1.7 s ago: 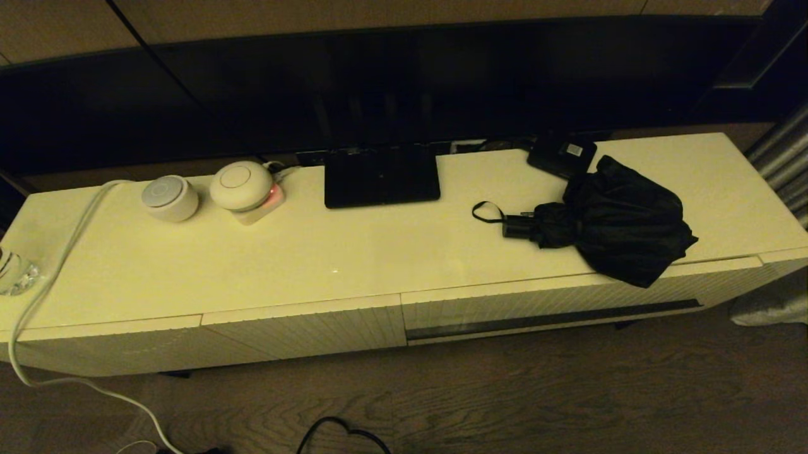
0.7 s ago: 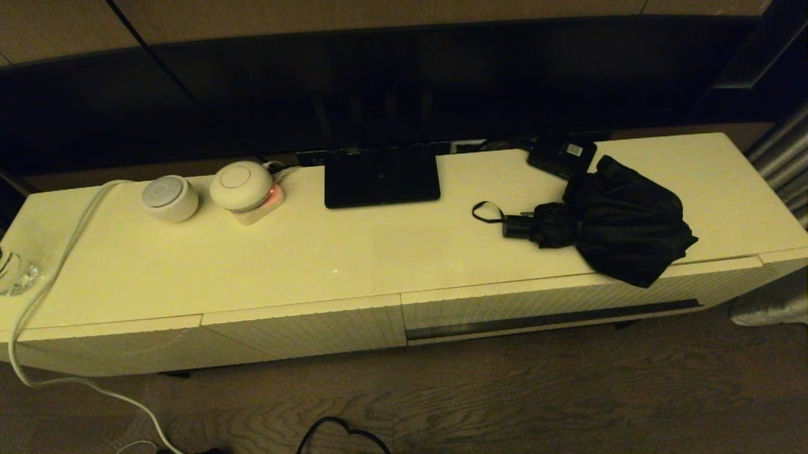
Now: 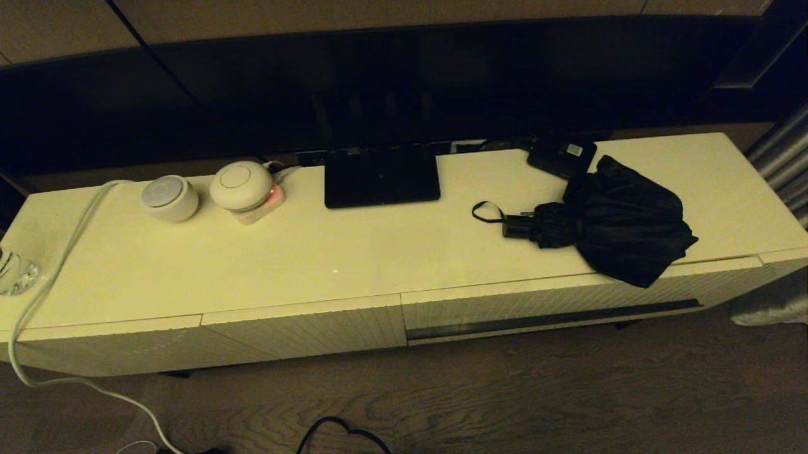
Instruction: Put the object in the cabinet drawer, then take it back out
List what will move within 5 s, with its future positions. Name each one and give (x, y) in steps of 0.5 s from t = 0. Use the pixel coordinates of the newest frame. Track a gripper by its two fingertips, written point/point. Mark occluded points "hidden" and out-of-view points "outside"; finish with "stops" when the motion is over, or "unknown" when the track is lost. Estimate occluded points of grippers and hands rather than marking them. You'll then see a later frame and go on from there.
robot's right gripper: outside outside outside (680, 362)/(680, 361) (600, 418)/(600, 417) (598, 447)/(598, 445) (584, 424)/(584, 422) (571, 416)/(571, 415) (573, 419)/(573, 418) (573, 412)/(572, 402) (576, 425)/(572, 377)

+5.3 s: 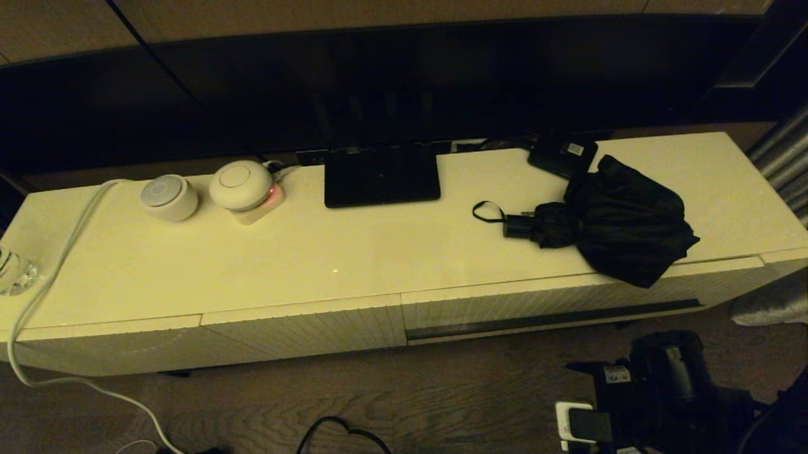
robot's right gripper: (573, 422)/(568, 367) (560, 412)/(553, 353) (547, 398)/(543, 339) (543, 394)/(540, 336) (541, 395)/(538, 337) (546, 408)/(541, 349) (538, 384)/(536, 325) (531, 379)/(531, 323) (527, 373)/(529, 319) stops

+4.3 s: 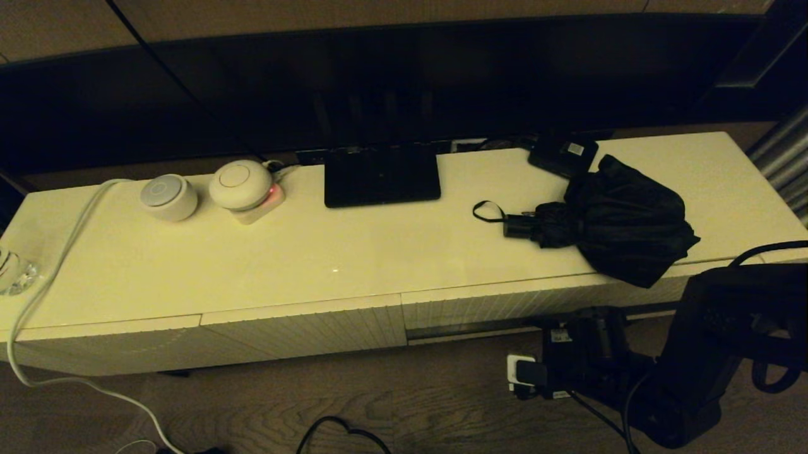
white cabinet drawer: (567, 246) (567, 246) (567, 246) (568, 250) (571, 262) (575, 275) (581, 295) (583, 301) stops
robot's right gripper: (526, 377)/(527, 323) (527, 379)/(527, 325) (526, 368)/(527, 314) (528, 369)/(530, 317) (532, 388)/(532, 333) (543, 416)/(539, 356) (553, 450)/(545, 385) (555, 443)/(549, 396) (568, 418)/(568, 416) (594, 434)/(594, 432) (622, 406)/(622, 404)

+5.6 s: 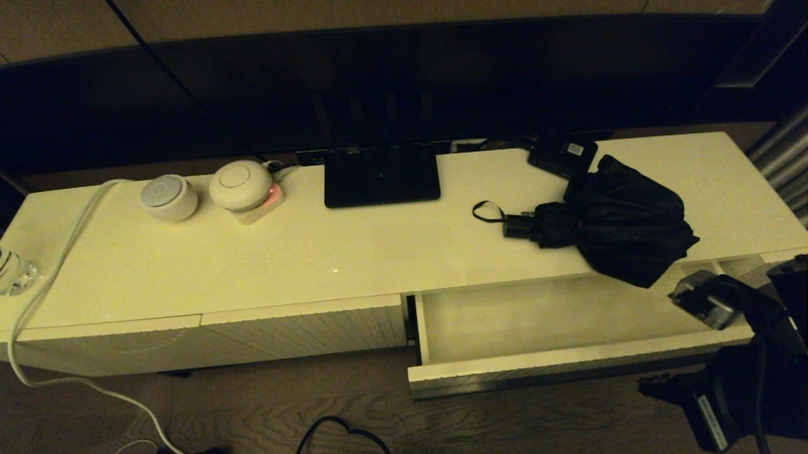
white cabinet drawer: (583, 301) (583, 301) (583, 301) (583, 301) (586, 314) (594, 340) (602, 371) stops
robot's right gripper: (640, 384)/(642, 384) (613, 356)/(615, 356) (602, 333)/(603, 333) (587, 327)/(589, 327) (592, 352)/(594, 352) (604, 403)/(605, 402) outside (611, 427)/(612, 427) (639, 375)/(640, 374) (671, 326)/(671, 324) (646, 285)/(648, 272)

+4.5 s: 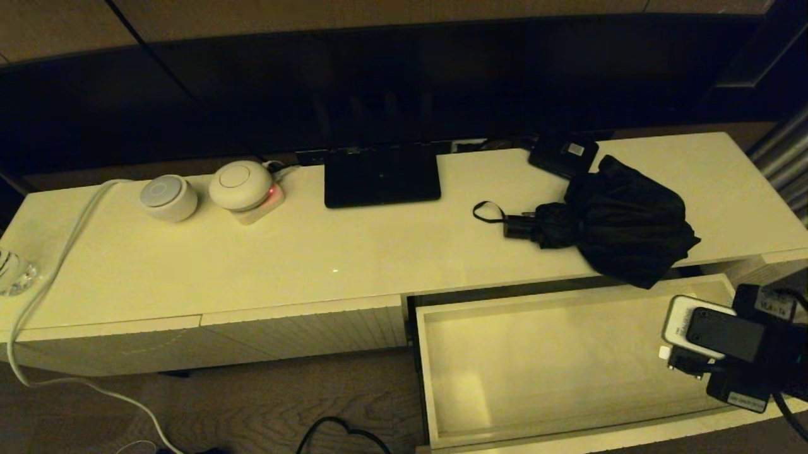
robot's right gripper: (672, 330)/(672, 328) (648, 286)/(649, 277) (616, 307)/(622, 255) (590, 295)/(586, 231) (586, 268)/(583, 204) (582, 251)/(580, 189) (590, 271)/(589, 207) (579, 266)/(583, 203) (574, 243)/(583, 181) (571, 243)/(580, 188) (573, 233)/(578, 206)

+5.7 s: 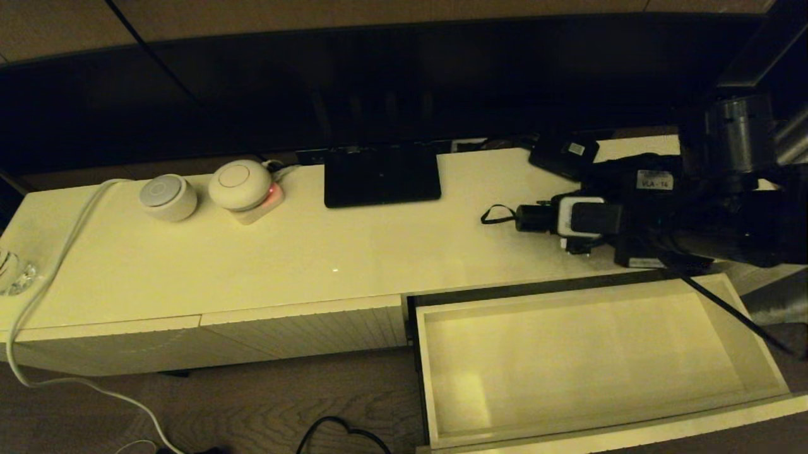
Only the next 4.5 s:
black folding umbrella: (625, 213) (654, 294) (646, 329) (635, 339) (630, 345) (622, 350) (610, 356) stops
robot's right gripper: (597, 234)/(601, 202) (634, 321)/(634, 286) (625, 351)/(625, 319) (606, 361)/(606, 332) (608, 361)/(608, 332) (613, 374)/(613, 326) (616, 352)/(623, 292) (686, 363)/(687, 361) outside outside

